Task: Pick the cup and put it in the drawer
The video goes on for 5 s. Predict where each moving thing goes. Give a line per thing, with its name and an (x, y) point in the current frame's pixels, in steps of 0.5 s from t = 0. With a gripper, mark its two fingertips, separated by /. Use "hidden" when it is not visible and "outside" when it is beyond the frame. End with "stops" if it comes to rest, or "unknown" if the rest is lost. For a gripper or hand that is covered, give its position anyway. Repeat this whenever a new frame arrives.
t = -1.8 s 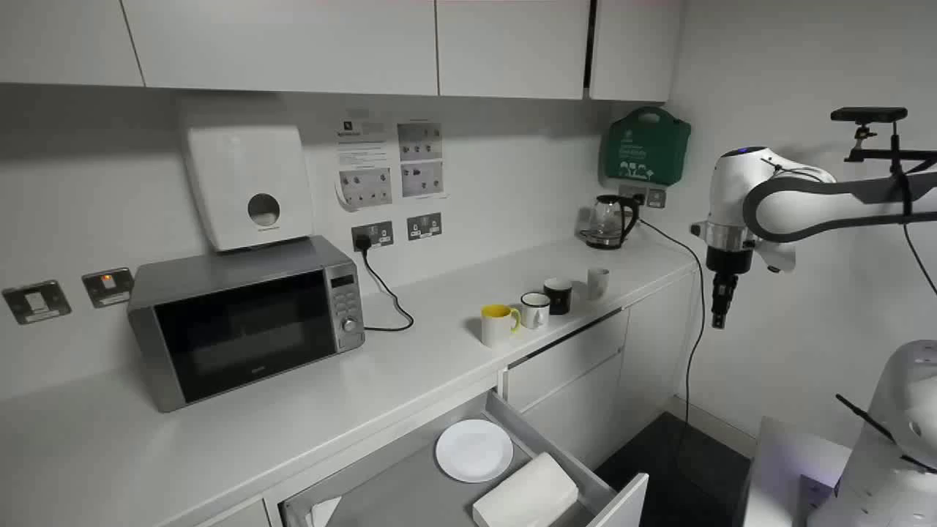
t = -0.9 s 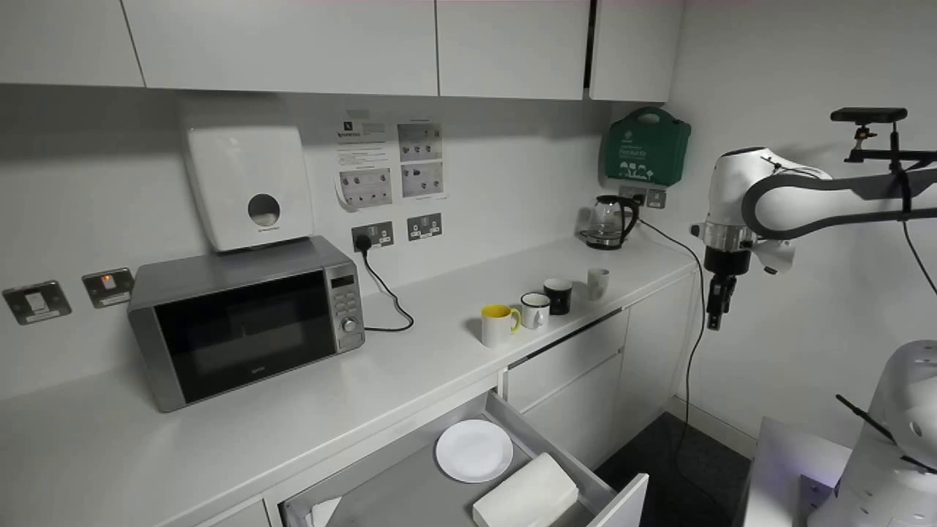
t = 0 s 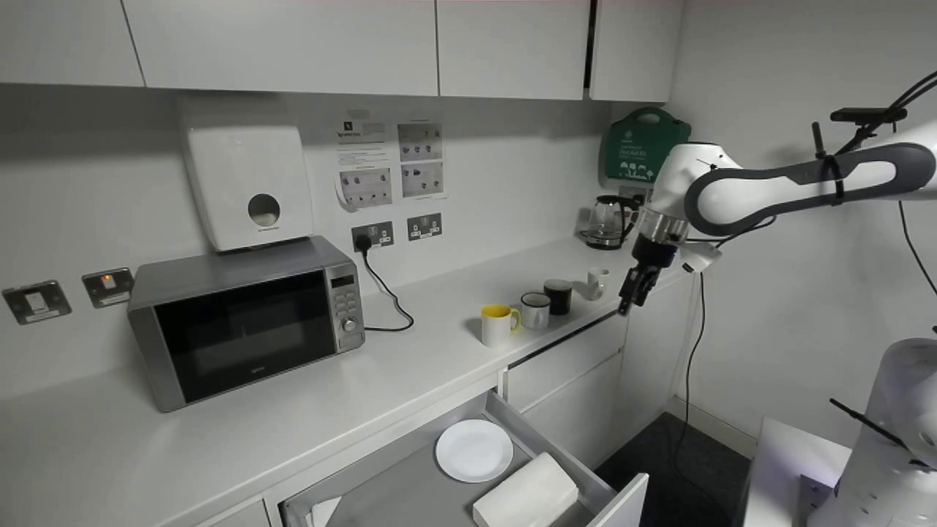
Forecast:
gripper: (637, 305)/(622, 315) (597, 298)/(585, 312) (571, 289)/(564, 305) (558, 290)/(551, 305) (557, 290)/(551, 305) (557, 290)/(551, 305) (557, 291)/(551, 306) (553, 297)/(546, 312) (541, 300)/(532, 315) (532, 299)/(525, 313) (523, 296)/(519, 310)

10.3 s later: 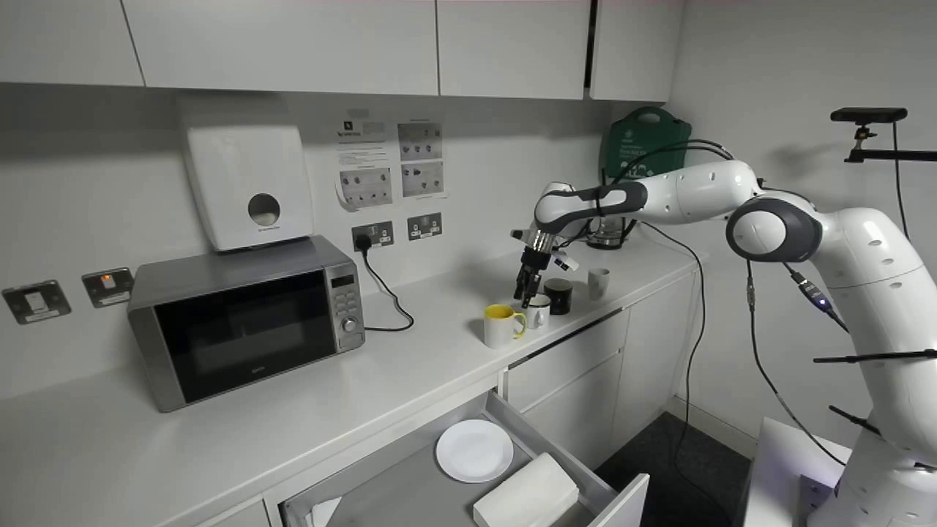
gripper: (517, 300)/(523, 310) (520, 306)/(527, 316) (520, 311)/(528, 320) (518, 311)/(527, 320) (517, 311)/(527, 320) (515, 308)/(524, 318) (514, 308)/(523, 318) (516, 317)/(524, 325) stops

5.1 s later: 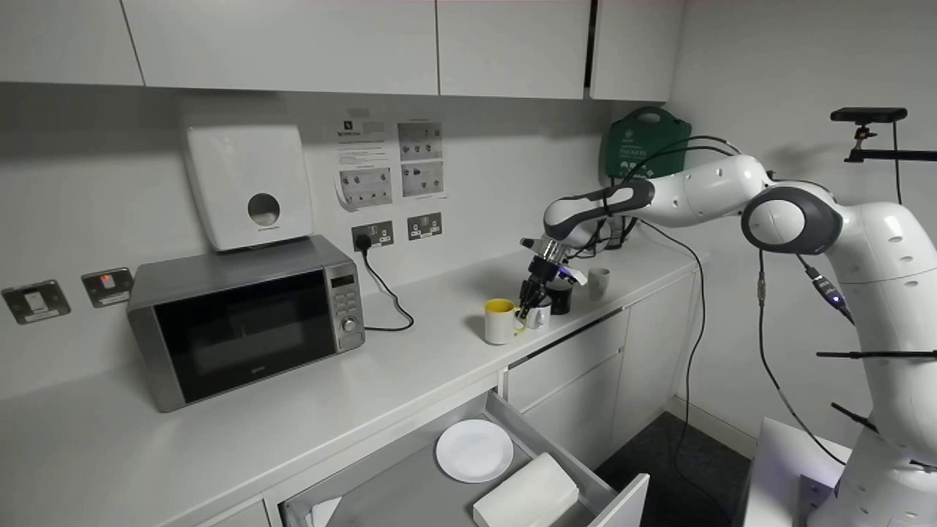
white and yellow mug: (502, 322) (511, 318) (520, 318) (521, 323) (510, 337) (507, 349) (500, 360) (488, 363) (479, 358) stops
gripper: (519, 318)/(521, 320) (528, 313)/(530, 315) (542, 312)/(543, 314) (541, 321)/(542, 323) (528, 337)/(529, 339) (528, 345)/(529, 348) (521, 358)/(522, 361) (507, 358)/(507, 361) (498, 356)/(499, 359) (502, 350)/(502, 353) (502, 349)/(502, 352)

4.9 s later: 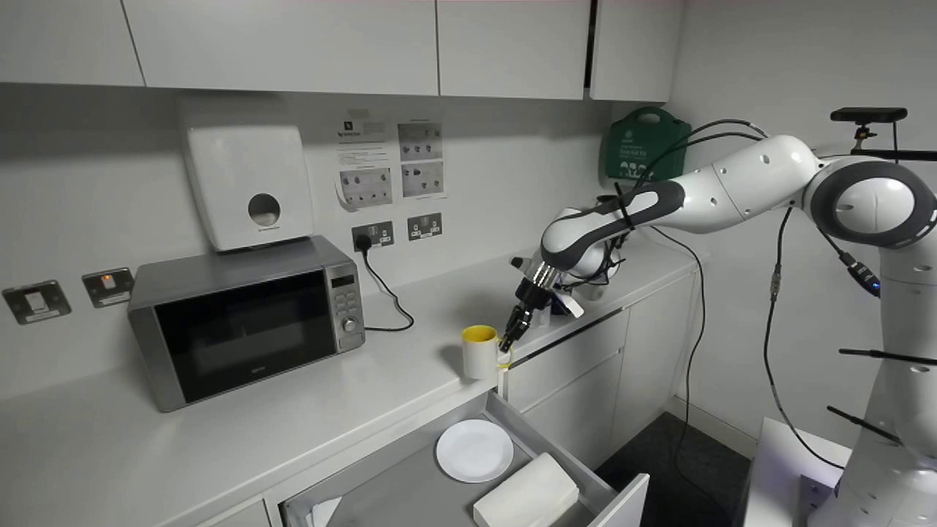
white and yellow mug: (483, 353) (483, 353) (483, 353) (484, 355) (485, 357) (487, 378) (489, 400) (488, 409) (488, 416) (484, 415) (480, 410)
gripper: (502, 349)/(503, 352) (502, 349)/(502, 352) (502, 349)/(502, 352) (502, 349)/(502, 352) (503, 353)/(504, 356) (506, 374)/(506, 376) (508, 395)/(509, 398) (510, 404)/(511, 407) (508, 409)/(509, 413) (503, 408)/(505, 411) (499, 403)/(501, 407)

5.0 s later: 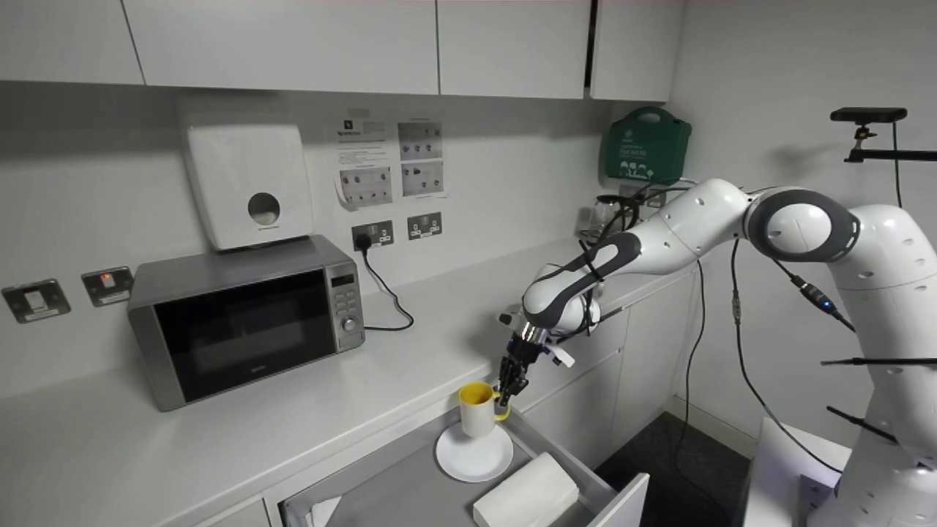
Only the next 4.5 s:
white and yellow mug: (480, 410) (476, 413) (474, 418) (474, 423) (475, 428) (476, 435) stops
gripper: (499, 403)/(501, 407) (495, 406)/(497, 410) (492, 411)/(494, 414) (494, 417)/(496, 420) (493, 420)/(495, 423) (495, 428)/(497, 432) stops

